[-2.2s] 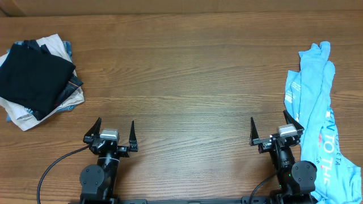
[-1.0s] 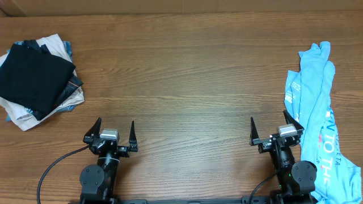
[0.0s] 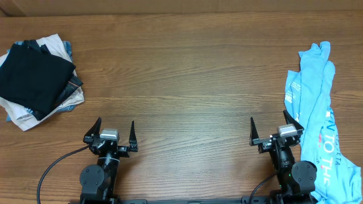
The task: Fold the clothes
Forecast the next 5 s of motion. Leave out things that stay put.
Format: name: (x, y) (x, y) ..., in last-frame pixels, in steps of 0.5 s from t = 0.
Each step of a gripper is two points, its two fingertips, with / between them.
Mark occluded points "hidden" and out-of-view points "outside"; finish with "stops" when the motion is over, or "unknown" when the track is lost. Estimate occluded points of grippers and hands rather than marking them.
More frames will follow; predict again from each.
robot's left gripper: (101, 119)/(132, 121) (101, 121)/(131, 123) (99, 110)/(131, 113) (100, 103)/(132, 105) stops
robot's right gripper: (252, 119)/(283, 112) (256, 118)/(286, 116) (269, 104)/(302, 106) (272, 80)/(303, 85) (301, 87)/(328, 100) (314, 104)/(328, 115) (318, 105)/(323, 109) (317, 99)/(326, 106) (314, 103)/(322, 110) stops

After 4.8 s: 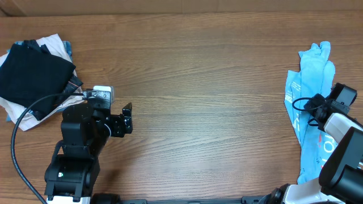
light blue printed T-shirt: (320, 126) (320, 126) (319, 125) (293, 112) (230, 90) (226, 88) (226, 88) (226, 88) (226, 88) (226, 89) (212, 89)
robot's left gripper: (102, 103)/(130, 105) (102, 103)/(130, 105) (102, 103)/(130, 105) (102, 103)/(131, 105) (103, 103)/(134, 105) (133, 98)/(161, 103) (196, 106)/(219, 113) (215, 120)/(234, 121) (223, 123)/(233, 123) (226, 124)/(226, 124) (137, 87)/(137, 87)
robot's right gripper: (314, 103)/(320, 109) (315, 103)/(320, 107) (319, 101)/(319, 101) (248, 61)/(248, 61) (201, 49)/(228, 47) (266, 70)/(292, 78) (288, 80)/(312, 93) stops

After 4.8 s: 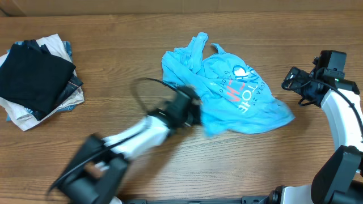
light blue printed T-shirt: (225, 91) (193, 88) (168, 85) (168, 85) (167, 85) (167, 85) (167, 85) (167, 83) (168, 81) (161, 71) (156, 65)
robot's left gripper: (195, 111)/(195, 111) (76, 100)/(96, 81) (138, 120)/(161, 109) (151, 129)/(171, 118) (147, 122)/(147, 122) (101, 65)/(101, 65) (124, 115)/(141, 108) (136, 128)/(152, 120) (142, 107)/(142, 107) (104, 27)/(104, 27) (91, 35)/(114, 30)

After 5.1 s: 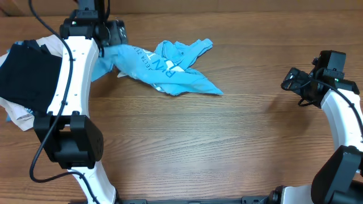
light blue printed T-shirt: (157, 65) (155, 66) (155, 66) (155, 69) (154, 77) (141, 78) (108, 75) (114, 83) (137, 53) (131, 62) (129, 64)
robot's left gripper: (95, 46)/(123, 39) (158, 98)/(182, 95) (169, 90)/(184, 88) (174, 96)/(174, 96) (129, 99)/(129, 99) (90, 94)/(90, 93) (63, 24)/(63, 24) outside outside outside outside
robot's right gripper: (286, 81)/(310, 94) (286, 81)/(310, 94) (286, 81)/(310, 94) (286, 81)/(310, 94) (283, 80)/(307, 92) (227, 84)/(249, 85) (196, 88)/(217, 86) (176, 113)/(191, 102) (164, 107)/(179, 91) (160, 85)/(173, 72) (158, 103)/(172, 89)

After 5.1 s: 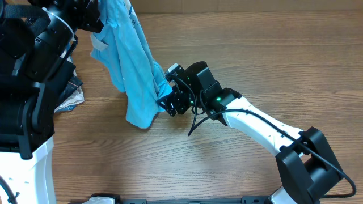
light blue printed T-shirt: (129, 63) (130, 62) (129, 62) (129, 62) (130, 62) (130, 62) (144, 57) (162, 51) (184, 51) (187, 58) (186, 39)
robot's left gripper: outside outside outside outside outside outside outside outside (78, 30)/(78, 30) (74, 0)/(74, 0) outside
robot's right gripper: (159, 103)/(173, 89) (159, 105)/(172, 91) (156, 107)/(166, 96) (155, 102)/(164, 92) (154, 102)/(162, 93) (158, 94)/(158, 94) (171, 89)/(172, 89) (257, 29)/(258, 29) (312, 14)/(313, 14) (312, 5)/(312, 5) outside

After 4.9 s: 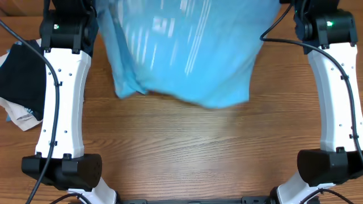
light blue printed T-shirt: (184, 42) (193, 25) (193, 61) (193, 69) stops
robot's left gripper: outside (100, 26)/(101, 26) (131, 92)/(131, 92) (144, 104)/(144, 104) (134, 79)/(158, 80) (137, 98)/(150, 97) (139, 92)/(151, 90) (135, 100)/(148, 96) (136, 95)/(148, 91) (139, 98)/(147, 93) (141, 96)/(149, 91)
robot's right gripper: outside (299, 29)/(299, 29) (275, 89)/(275, 89) (271, 100)/(271, 100) (271, 95)/(271, 95) stops

